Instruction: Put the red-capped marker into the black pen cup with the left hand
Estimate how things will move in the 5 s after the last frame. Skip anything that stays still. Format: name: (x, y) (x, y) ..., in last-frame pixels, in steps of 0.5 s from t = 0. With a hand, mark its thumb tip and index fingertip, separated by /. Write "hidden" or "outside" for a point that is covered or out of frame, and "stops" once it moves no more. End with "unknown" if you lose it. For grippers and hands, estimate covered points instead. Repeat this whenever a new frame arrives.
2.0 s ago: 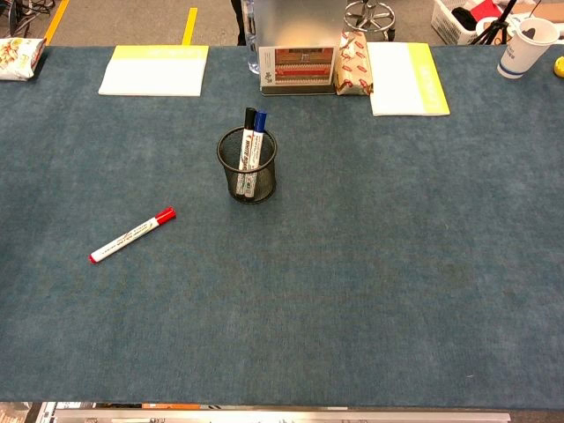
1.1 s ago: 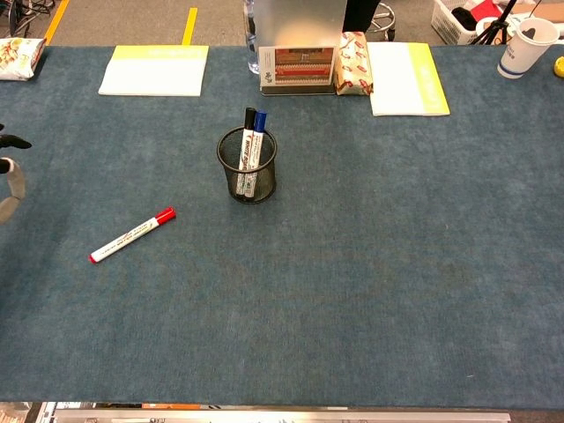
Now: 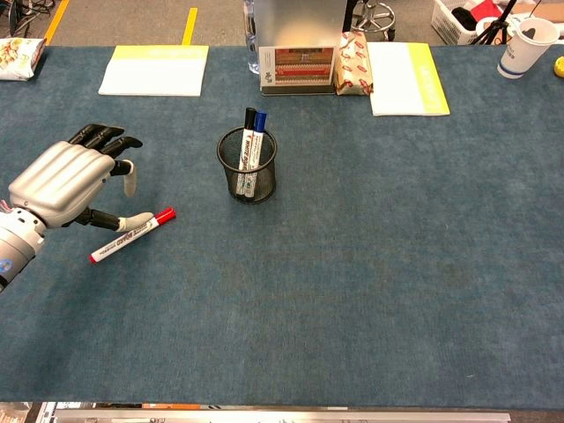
red-capped marker: (132, 235) (132, 235) (132, 235) (132, 235) (132, 235) (132, 235) (132, 235) (130, 234) (123, 233) stops
left hand: (152, 214)/(130, 196) (159, 221)/(143, 192) (162, 231)/(148, 201) (153, 241)/(141, 210) (144, 250)/(134, 219) (133, 251)/(123, 220) (122, 252)/(113, 220) (110, 251)/(102, 220) (98, 249)/(93, 218) (93, 243)/(93, 212) (102, 247)/(101, 215)

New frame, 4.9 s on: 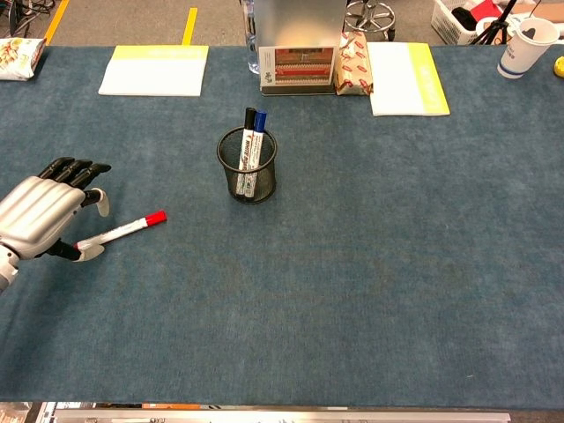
left hand: (104, 248)/(104, 216) (93, 244)/(91, 212) (90, 231)/(89, 201) (127, 235)/(125, 207) (157, 230)/(143, 208) (152, 226)/(139, 208) (144, 227)/(134, 212) (140, 225)/(130, 214) (144, 223)/(130, 216) (144, 226)/(130, 219) (141, 231)/(130, 222)

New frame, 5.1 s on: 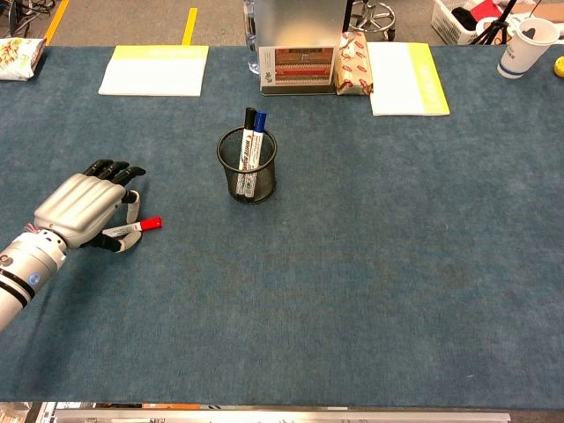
red-capped marker: (116, 232) (120, 230) (132, 204) (142, 159) (171, 116) (195, 100) (226, 102) (247, 105) (260, 123) (259, 150) (258, 155)
left hand: (140, 232)/(130, 223) (143, 232)/(135, 222) (156, 206)/(147, 195) (169, 161)/(160, 149) (187, 113)/(178, 102) (206, 95)/(198, 85) (235, 93)/(228, 85) (256, 96)/(249, 89) (270, 111)/(263, 95) (274, 124)/(260, 65) (254, 132)/(254, 71)

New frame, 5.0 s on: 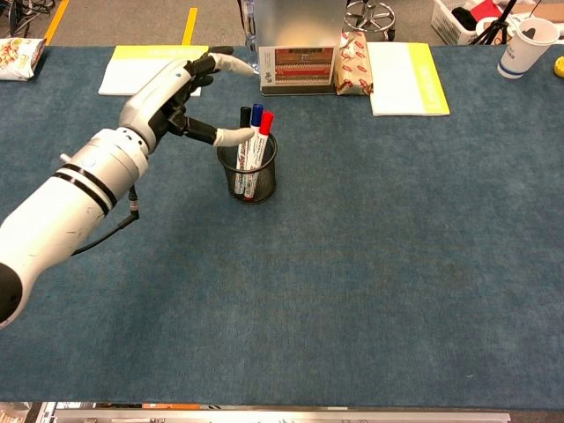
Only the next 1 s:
left hand: (254, 132)/(254, 71) (133, 178)/(143, 144) (19, 195)/(23, 164)

